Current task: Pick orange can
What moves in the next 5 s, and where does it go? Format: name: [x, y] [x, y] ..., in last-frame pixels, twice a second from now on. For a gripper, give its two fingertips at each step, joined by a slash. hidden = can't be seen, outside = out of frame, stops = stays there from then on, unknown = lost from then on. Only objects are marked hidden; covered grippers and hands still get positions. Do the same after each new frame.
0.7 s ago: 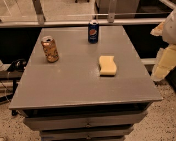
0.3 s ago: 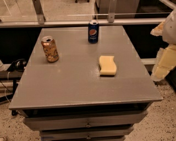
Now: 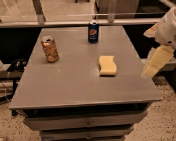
robot gripper: [144, 76]/[145, 34] [117, 71]/[122, 37] [92, 68]/[101, 39] [89, 66]/[99, 37] [85, 66]/[96, 38] [76, 67]/[89, 39] [60, 65]/[74, 39] [48, 64]/[62, 40] [41, 63]/[54, 40] [38, 58]/[48, 41] [39, 52]/[46, 41]

